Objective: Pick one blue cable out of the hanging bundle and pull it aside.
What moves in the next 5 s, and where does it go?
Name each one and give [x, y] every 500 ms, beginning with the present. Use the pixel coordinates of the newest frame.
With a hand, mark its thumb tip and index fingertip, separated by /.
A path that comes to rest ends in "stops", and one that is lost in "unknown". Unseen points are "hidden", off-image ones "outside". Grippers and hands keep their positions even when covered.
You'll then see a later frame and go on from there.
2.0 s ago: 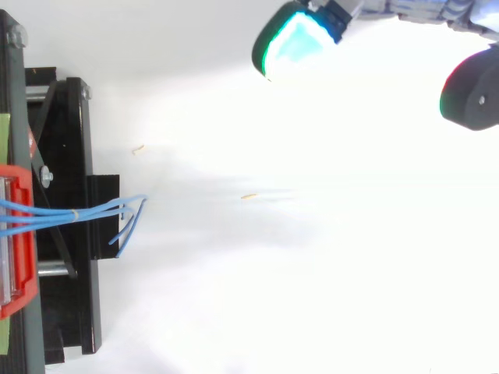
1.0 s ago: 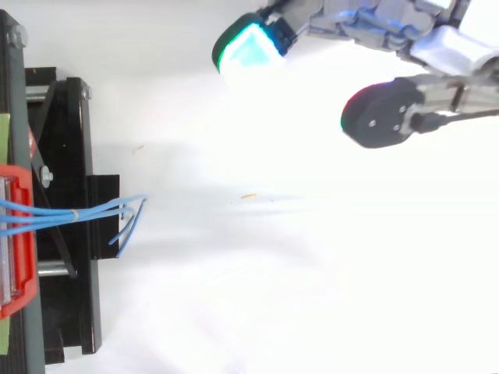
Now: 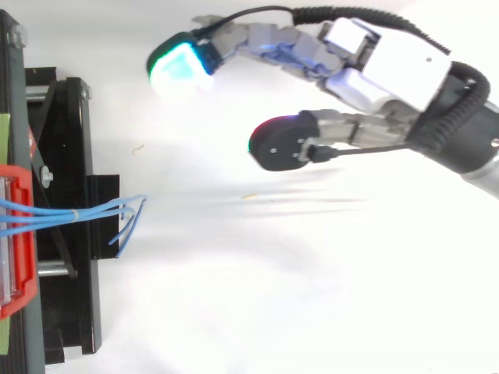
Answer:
blue cable: [86, 212] [86, 212] [86, 217] [87, 227] [86, 245] [86, 246] [86, 237] [86, 235] [87, 228] [90, 222] [93, 208]
five-fingered robot hand: [245, 147]/[161, 95] [179, 171]/[111, 125] [143, 212]/[83, 170] [142, 273]/[80, 232] [137, 323]/[74, 285] [128, 321]/[72, 293] [117, 299]/[72, 282] [111, 292]/[79, 283] [111, 274]/[85, 271] [100, 268]/[86, 270] [95, 238]/[86, 253]

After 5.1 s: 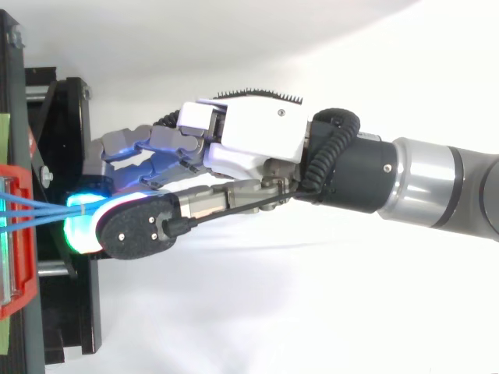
blue cable: [94, 206] [95, 192] [97, 182] [97, 186] [97, 185] [97, 184] [97, 182] [98, 180] [98, 178] [100, 172] [98, 173]
five-fingered robot hand: [94, 233]/[86, 251] [89, 210]/[87, 233] [94, 206]/[90, 226] [100, 224]/[88, 233] [102, 226]/[89, 232] [103, 229]/[90, 231] [100, 224]/[88, 229] [95, 215]/[83, 225] [89, 206]/[79, 222] [113, 246]/[80, 223] [83, 201]/[78, 222]

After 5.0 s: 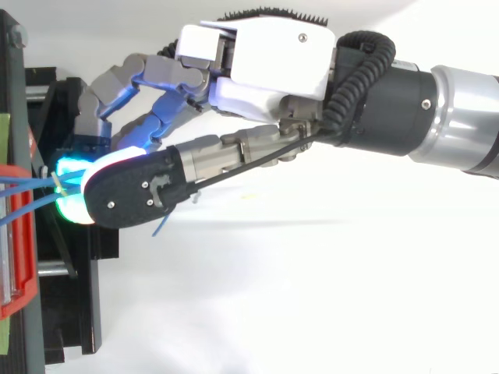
five-fingered robot hand: [83, 201]/[78, 222] [94, 223]/[80, 221] [108, 242]/[83, 224] [90, 212]/[84, 223] [110, 240]/[85, 224] [112, 242]/[86, 224] [102, 227]/[87, 222] [109, 232]/[88, 222] [119, 243]/[89, 223] [123, 246]/[91, 223] [100, 218]/[92, 222]

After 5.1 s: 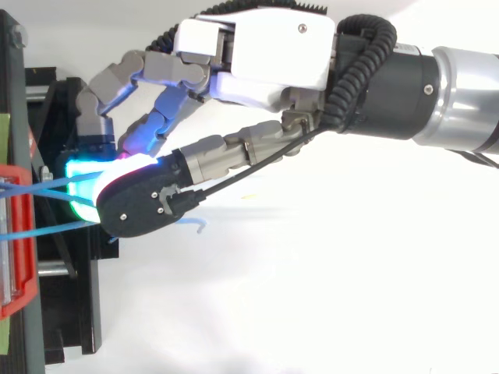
blue cable: [108, 175] [108, 179] [109, 181] [108, 185] [108, 188] [109, 188] [111, 187] [113, 193] [115, 199] [116, 198] [117, 195]
five-fingered robot hand: [95, 212]/[92, 222] [103, 240]/[84, 227] [106, 244]/[86, 228] [106, 244]/[91, 230] [103, 239]/[95, 231] [95, 225]/[96, 232] [87, 210]/[96, 233] [99, 219]/[105, 230] [111, 227]/[114, 228] [116, 226]/[118, 228] [116, 220]/[120, 228]

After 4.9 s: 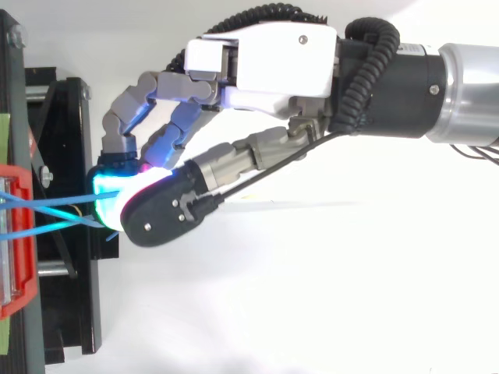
blue cable: [117, 195] [117, 194] [117, 183] [117, 180] [118, 177] [119, 175] [119, 175] [120, 173] [122, 170] [124, 170] [125, 167]
five-fingered robot hand: [119, 223]/[120, 228] [108, 208]/[120, 228] [107, 199]/[118, 215] [110, 196]/[119, 211] [114, 192]/[121, 206] [118, 188]/[122, 202] [121, 189]/[124, 202] [121, 184]/[127, 200] [121, 181]/[129, 199] [125, 181]/[132, 200] [126, 176]/[134, 199]

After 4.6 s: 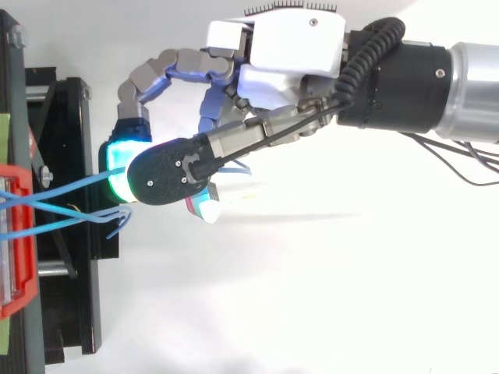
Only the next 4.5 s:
blue cable: [125, 170] [125, 167] [126, 166] [128, 169] [129, 175] [130, 182] [131, 189] stops
five-fingered robot hand: [126, 182]/[133, 200] [127, 174]/[135, 199] [133, 171]/[141, 198] [142, 169]/[150, 197] [157, 173]/[160, 200] [172, 179]/[171, 203] [188, 184]/[182, 207] stops

